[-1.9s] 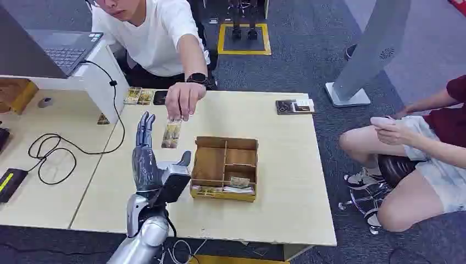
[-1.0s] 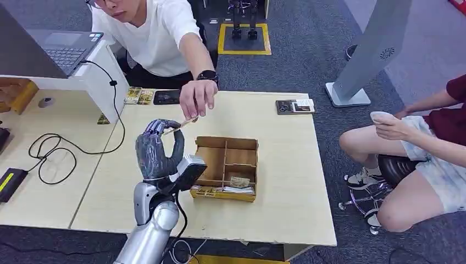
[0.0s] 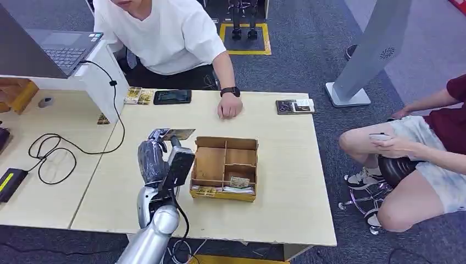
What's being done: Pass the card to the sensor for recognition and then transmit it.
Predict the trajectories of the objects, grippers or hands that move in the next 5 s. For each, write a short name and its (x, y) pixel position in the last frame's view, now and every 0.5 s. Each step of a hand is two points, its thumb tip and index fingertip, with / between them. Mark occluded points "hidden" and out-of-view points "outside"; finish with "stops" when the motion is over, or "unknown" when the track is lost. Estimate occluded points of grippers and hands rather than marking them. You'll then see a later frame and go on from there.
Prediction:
yellow printed card: (178, 134) (177, 151) (170, 158) (159, 158) (155, 168) (151, 178) (148, 187) (155, 191) (161, 187) (162, 160) (162, 124)
yellow printed card: (207, 191) (207, 191) (207, 191) (207, 191) (207, 191) (207, 191) (207, 191) (210, 192) (214, 194) stops
cardboard box with compartments: (224, 169) (224, 169) (224, 169) (224, 169) (225, 169) (225, 169) (225, 169) (228, 170) (231, 170) stops
white card reader: hidden (175, 179) (175, 179) (175, 179) (175, 179) (175, 179) (176, 179) (181, 179) (186, 179) stops
white handheld controller: (382, 139) (376, 151) (375, 160) (376, 167) (376, 171) (375, 174) (374, 177) (375, 173) (381, 157) (380, 128) (368, 105)
robot hand: (174, 137)/(170, 131) (176, 153)/(174, 147) (169, 160)/(169, 154) (157, 160)/(156, 154) (155, 170)/(154, 164) (153, 181)/(152, 175) (153, 190)/(152, 184) (159, 193)/(159, 187) (164, 189)/(164, 183) (163, 161)/(162, 155) (161, 126)/(160, 120)
human hand with wristwatch on the left: (220, 116)/(226, 117) (220, 116)/(226, 117) (221, 117)/(227, 117) (221, 117)/(227, 117) (222, 117)/(227, 117) (222, 117)/(228, 117) (222, 117)/(228, 117) (222, 117)/(228, 117) (222, 117)/(228, 117) (212, 113)/(217, 116) (179, 109)/(184, 114)
human hand on the right: (381, 135)/(371, 142) (376, 145)/(367, 154) (374, 153)/(366, 163) (376, 158)/(367, 169) (375, 163)/(368, 173) (374, 167)/(369, 176) (374, 170)/(370, 179) (376, 167)/(368, 175) (382, 151)/(372, 159) (380, 123)/(370, 131) (369, 101)/(358, 107)

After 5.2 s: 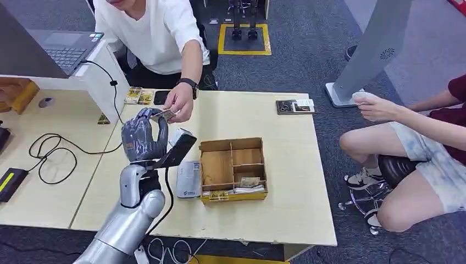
yellow printed card: (164, 115) (170, 113) (150, 96) stops
white card reader: (189, 179) (189, 179) (189, 179) (189, 179) (189, 179) (184, 180) (174, 183) (167, 187) stops
white handheld controller: (366, 99) (379, 91) (411, 101) (430, 117) (438, 123) (433, 124) (417, 125) (399, 126) (389, 123) (389, 122) (386, 129)
robot hand: (162, 118)/(162, 112) (170, 116)/(170, 110) (190, 123)/(164, 88) (198, 157)/(172, 113) (205, 196)/(190, 152) (212, 224)/(212, 185) (218, 237)/(230, 204) (222, 232)/(232, 198) (231, 231)/(240, 195) (233, 221)/(237, 182) (228, 217)/(230, 178)
human hand with wristwatch on the left: (165, 108)/(170, 114) (176, 109)/(174, 115) (150, 86)/(153, 90) (156, 95)/(159, 99) (192, 141)/(230, 139) (186, 150)/(216, 148) (161, 165)/(167, 171) (159, 151)/(167, 157) (213, 139)/(219, 141) stops
human hand on the right: (366, 95)/(355, 101) (379, 87)/(366, 90) (412, 96)/(400, 98) (430, 112)/(419, 114) (438, 119)/(427, 120) (433, 120)/(422, 120) (418, 121)/(407, 121) (400, 122)/(389, 123) (390, 119)/(379, 121) (391, 118)/(380, 121) (387, 125)/(375, 128)

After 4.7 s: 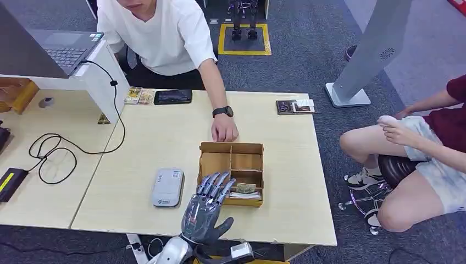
yellow printed card: hidden (210, 198) (210, 198) (210, 198) (210, 198) (210, 198) (210, 198) (210, 198) (210, 196) (209, 178) (203, 142)
white handheld controller: (389, 123) (384, 133) (384, 132) (388, 130) (388, 129) (389, 130) (389, 131) (389, 132) (393, 123) (394, 103) (381, 91)
robot hand: (232, 219)/(234, 179) (226, 216)/(227, 177) (213, 204)/(210, 164) (213, 202)/(211, 164) (212, 203)/(211, 165) (213, 208)/(214, 170) (213, 208)/(217, 178) (211, 203)/(214, 187) (209, 198)/(211, 192) (206, 179)/(209, 174) (198, 142)/(201, 137)
human hand with wristwatch on the left: (215, 139)/(221, 141) (215, 139)/(221, 141) (215, 140)/(221, 141) (216, 140)/(221, 141) (216, 140)/(221, 141) (216, 140)/(221, 141) (216, 140)/(221, 141) (216, 140)/(221, 141) (216, 140)/(221, 142) (214, 133)/(219, 138) (211, 116)/(212, 128)
human hand on the right: (390, 120)/(379, 123) (385, 129)/(373, 132) (385, 128)/(373, 131) (390, 127)/(378, 128) (390, 126)/(377, 127) (391, 126)/(380, 127) (391, 128)/(381, 128) (391, 129)/(380, 129) (395, 119)/(384, 119) (397, 99)/(385, 102) (384, 87)/(371, 92)

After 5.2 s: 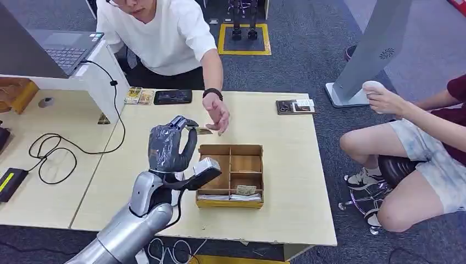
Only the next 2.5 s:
yellow printed card: (199, 131) (202, 125) (219, 129) (147, 93) stops
white handheld controller: (374, 89) (373, 86) (379, 82) (387, 89) (389, 107) (396, 123)
robot hand: (194, 130)/(197, 125) (197, 127)/(202, 122) (214, 135)/(208, 109) (221, 144)/(203, 99) (210, 144)/(190, 102) (196, 137)/(166, 101)
human hand with wristwatch on the left: (210, 109)/(209, 126) (208, 125)/(205, 131) (224, 123)/(221, 130) (145, 82)/(150, 87) (134, 87)/(138, 91) (133, 84)/(136, 89)
human hand on the right: (376, 85)/(363, 90) (375, 82)/(362, 86) (382, 78)/(368, 82) (389, 85)/(376, 88) (395, 100)/(377, 109) (399, 115)/(384, 126)

